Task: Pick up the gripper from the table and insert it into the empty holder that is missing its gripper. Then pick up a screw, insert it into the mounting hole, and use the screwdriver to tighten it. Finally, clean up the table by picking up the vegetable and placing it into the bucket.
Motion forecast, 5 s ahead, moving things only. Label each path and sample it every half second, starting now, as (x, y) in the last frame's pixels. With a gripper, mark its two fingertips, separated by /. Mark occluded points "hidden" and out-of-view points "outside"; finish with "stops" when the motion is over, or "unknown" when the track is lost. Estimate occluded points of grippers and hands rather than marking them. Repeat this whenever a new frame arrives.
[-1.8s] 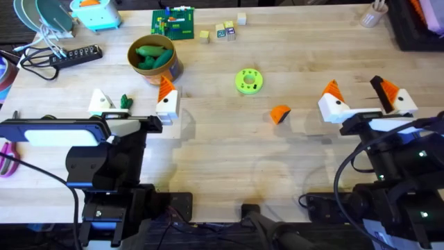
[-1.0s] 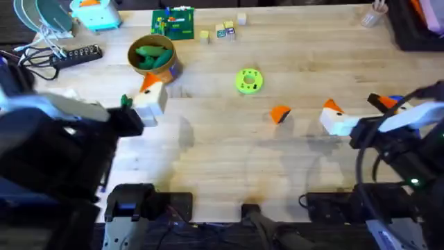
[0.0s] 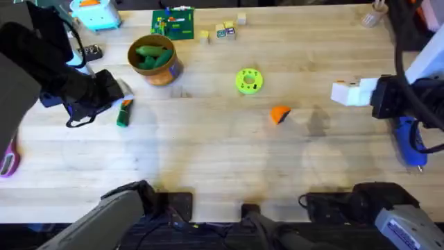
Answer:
left gripper: (94, 95)/(128, 103) (125, 70)/(174, 76) (187, 24)/(253, 31) (194, 23)/(257, 33) (199, 31)/(265, 63) (186, 78)/(246, 105) (187, 87)/(244, 116) (187, 94)/(243, 124) stops
right gripper: (337, 82)/(383, 78) (337, 82)/(383, 78) (337, 82)/(383, 78) (337, 82)/(383, 78) (337, 82)/(383, 78) (337, 82)/(383, 78) (337, 82)/(383, 78) (337, 82)/(383, 78) (337, 82)/(383, 78) (304, 97)/(338, 87) (279, 116)/(306, 103)

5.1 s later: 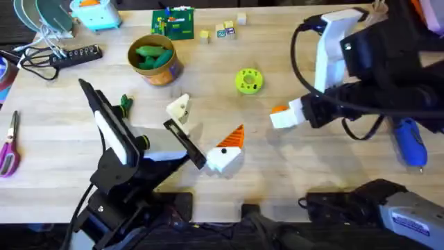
orange gripper finger with black pad: (280, 114) (280, 114) (277, 113) (265, 63) (233, 90) (218, 100) (215, 103) (212, 105) (206, 109) (203, 110) (201, 109)
left gripper: (187, 94)/(243, 124) (187, 94)/(243, 124) (187, 94)/(243, 124) (187, 94)/(243, 124) (187, 94)/(243, 124) (190, 95)/(244, 126) (196, 97)/(248, 134) (198, 98)/(249, 135) (197, 98)/(249, 134) (196, 98)/(248, 133) (194, 97)/(247, 131)
right gripper: (275, 119)/(300, 106) (277, 122)/(289, 111) (279, 113)/(284, 108) (270, 65)/(273, 60) (240, 87)/(244, 91) (228, 92)/(232, 99) (225, 93)/(229, 102) (221, 95)/(225, 104) (212, 98)/(216, 107) (206, 98)/(211, 107) (204, 97)/(209, 106)

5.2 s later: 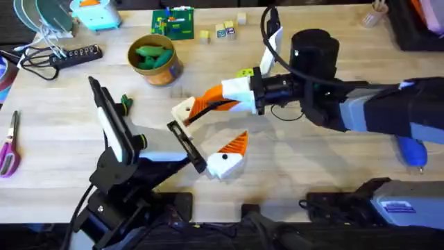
small black screw: hidden hidden hidden (255, 86) hidden hidden hidden hidden hidden (248, 67) hidden
left gripper: (194, 97)/(247, 131) (223, 105)/(250, 137) stops
right gripper: (203, 97)/(208, 106) (203, 93)/(208, 101) (216, 72)/(227, 91) (241, 53)/(259, 68) (244, 73)/(261, 82) (246, 85)/(261, 90) (250, 85)/(259, 89) (252, 83)/(256, 85) (250, 73)/(254, 75) (247, 63)/(251, 65) (192, 100)/(196, 103)

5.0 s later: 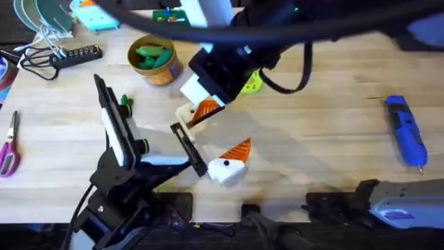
orange gripper finger with black pad: (205, 111) (205, 111) (205, 111) (205, 111) (205, 111) (205, 111) (205, 111) (211, 118) (218, 126) stops
small black screw: hidden hidden hidden hidden (192, 110) (192, 110) (192, 110) (197, 118) (203, 128) stops
left gripper: (225, 106)/(250, 138) (225, 106)/(250, 138) (225, 106)/(250, 138) (225, 106)/(250, 138) (225, 106)/(250, 138) (225, 106)/(250, 138) (225, 106)/(250, 138) (229, 112)/(245, 130) (235, 119)/(237, 122) stops
right gripper: (192, 100)/(196, 103) (191, 106)/(195, 109) (190, 109)/(194, 112) (184, 113)/(199, 103) (243, 84)/(268, 63) (295, 103)/(322, 73) (283, 145)/(292, 102) (281, 154)/(286, 108) (281, 155)/(284, 108) (281, 129)/(292, 87) (340, 74)/(382, 65)

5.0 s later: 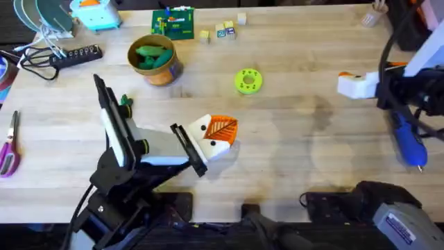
blue electric screwdriver: (407, 133) (407, 133) (407, 133) (407, 133) (407, 133) (406, 133) (405, 132) (412, 122) (429, 99) (420, 48) (343, 31)
right gripper: (340, 74)/(382, 65) (371, 91)/(410, 86) (386, 98)/(425, 93) (390, 120)/(429, 111) (380, 120)/(424, 114) (379, 119)/(418, 115) (383, 116)/(413, 113) (396, 103)/(420, 103) (424, 75)/(443, 78) (426, 15)/(443, 25) (352, 1)/(365, 3)

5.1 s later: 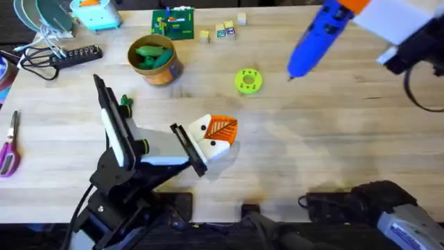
blue electric screwdriver: (324, 29) (236, 43) (218, 47) (201, 52) (194, 62) (194, 62) (194, 63) (194, 64) (194, 58) (214, 39) (245, 29)
right gripper: (333, 1)/(345, 0) (224, 21)/(241, 1) (202, 39)/(218, 16) (183, 56)/(198, 30) (175, 64)/(189, 37) (175, 64)/(189, 38) (175, 65)/(189, 39) (175, 66)/(189, 40) (174, 62)/(188, 34) (195, 42)/(210, 15) (228, 26)/(243, 4)

